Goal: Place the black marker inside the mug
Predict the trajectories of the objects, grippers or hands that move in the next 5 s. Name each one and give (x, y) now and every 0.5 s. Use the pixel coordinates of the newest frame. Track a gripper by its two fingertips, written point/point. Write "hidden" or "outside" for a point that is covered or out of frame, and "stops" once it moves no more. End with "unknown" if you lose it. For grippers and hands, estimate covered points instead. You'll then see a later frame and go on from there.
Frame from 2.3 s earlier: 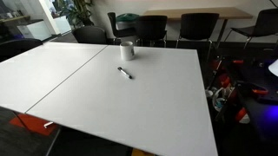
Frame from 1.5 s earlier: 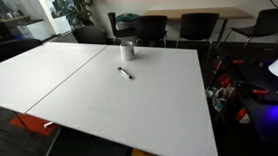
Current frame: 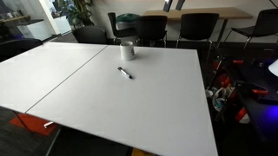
gripper: (177, 9)/(166, 11) (173, 12)/(162, 14) (169, 12)/(157, 14) (157, 22)/(144, 26) (147, 38)/(133, 42) (138, 46)/(124, 50) (133, 55)/(119, 59) (130, 64)/(117, 68) (129, 68)/(115, 73) (128, 69)/(116, 74) (123, 73)/(119, 75)

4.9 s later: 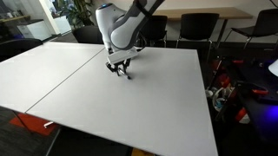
black marker: (124, 73) (122, 73) (118, 64) (116, 52) (118, 44) (122, 39) (126, 35) (129, 32) (129, 32) (127, 37) (127, 43)
gripper: (125, 72)/(118, 75) (122, 73)/(119, 74) (119, 65)/(116, 66) (115, 50)/(112, 51) (118, 42)/(115, 42) (124, 37)/(121, 37) (129, 31)/(126, 32) (131, 28)/(129, 28) (131, 27)/(128, 28) (129, 30)/(126, 30) (127, 33)/(124, 34)

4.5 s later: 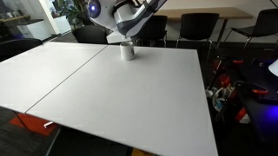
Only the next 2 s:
black marker: (127, 37) (127, 43) (126, 48) stops
gripper: (129, 30)/(126, 30) (127, 34)/(124, 34) (128, 34)/(122, 35) (129, 24)/(116, 26) (130, 12)/(115, 13)

